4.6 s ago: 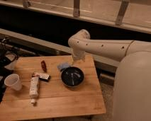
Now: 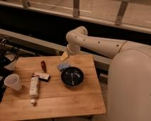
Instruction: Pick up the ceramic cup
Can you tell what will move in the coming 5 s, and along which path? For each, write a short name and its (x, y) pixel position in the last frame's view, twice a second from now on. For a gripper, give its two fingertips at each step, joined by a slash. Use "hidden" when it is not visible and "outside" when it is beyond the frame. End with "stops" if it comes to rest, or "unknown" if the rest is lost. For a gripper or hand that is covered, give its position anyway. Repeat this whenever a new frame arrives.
robot's right gripper: (61, 62)/(76, 54) (53, 64)/(67, 55) (53, 63)/(67, 54) (51, 65)/(65, 54) (40, 64)/(55, 52) (24, 66)/(40, 52) (22, 66)/(38, 52) (19, 67)/(35, 53) (16, 68)/(32, 54) (14, 70)/(30, 56) (13, 72)/(28, 58)

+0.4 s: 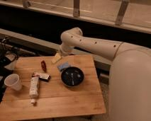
robot's right gripper: (54, 64)/(68, 54) (53, 63)/(67, 54) (51, 65)/(66, 55) (44, 64)/(59, 53) (26, 65)/(42, 51) (23, 66)/(39, 52) (19, 66)/(35, 53) (16, 67)/(32, 54) (14, 69)/(30, 56) (13, 72)/(28, 58) (13, 73)/(27, 59)

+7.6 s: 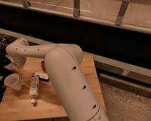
robot's right gripper: (16, 74)/(21, 68) (12, 77)/(22, 64) (12, 78)/(21, 65) (13, 80)/(22, 68) (15, 80)/(25, 69) (16, 80)/(26, 68) (17, 78)/(24, 71) (19, 76)/(21, 73) (19, 76)/(21, 73) (18, 77)/(22, 72) (18, 78)/(22, 73)

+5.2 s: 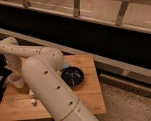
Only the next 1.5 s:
robot's right gripper: (18, 78)/(22, 73) (19, 76)/(19, 75) (19, 76)/(19, 75) (20, 73)/(21, 73)

